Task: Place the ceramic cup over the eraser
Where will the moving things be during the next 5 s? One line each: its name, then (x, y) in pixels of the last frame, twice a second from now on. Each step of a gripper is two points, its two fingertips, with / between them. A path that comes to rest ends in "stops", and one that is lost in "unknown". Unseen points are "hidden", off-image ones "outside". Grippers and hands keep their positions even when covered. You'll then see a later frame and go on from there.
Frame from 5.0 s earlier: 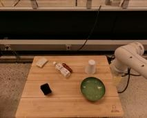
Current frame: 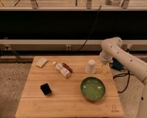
white ceramic cup: (91, 67) (90, 67) (89, 68) (87, 68) (87, 68) (87, 68) (86, 69) (86, 70) (86, 70) (86, 71) (86, 71)
robot's right gripper: (103, 74)/(97, 62) (101, 74)/(95, 62) (99, 74)/(92, 63) (97, 74)/(89, 63) (95, 72)/(88, 61) (91, 71)/(84, 60) (89, 70)/(82, 61) (87, 68)/(85, 65) (88, 69)/(85, 66) (87, 70)/(85, 67) (86, 70)/(85, 69)

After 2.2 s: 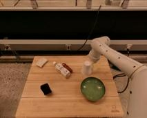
white ceramic cup: (87, 68) (87, 69) (86, 69) (86, 70) (86, 70) (86, 71) (84, 72) (81, 72) (78, 73) (74, 74) (71, 75)
robot's right gripper: (93, 71)/(86, 60) (90, 71)/(83, 60) (88, 70)/(83, 63) (87, 68)/(86, 67) (89, 71)/(84, 66) (87, 69)/(86, 68) (85, 69)/(84, 68) (82, 69)/(81, 68) (79, 69)/(77, 68) (71, 70)/(69, 69) (64, 71)/(62, 71)

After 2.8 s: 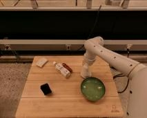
white ceramic cup: (86, 71) (82, 72) (79, 73) (76, 74) (72, 74) (69, 75) (66, 76) (62, 77) (59, 77) (55, 78) (47, 82)
robot's right gripper: (86, 70)/(85, 69) (84, 69)/(83, 68) (79, 69)/(78, 68) (73, 69)/(72, 68) (68, 71)/(66, 70) (62, 72)/(61, 72) (57, 75)/(56, 74) (53, 80)/(51, 79) (53, 78)/(51, 77) (54, 76)/(53, 75) (45, 78)/(43, 78)

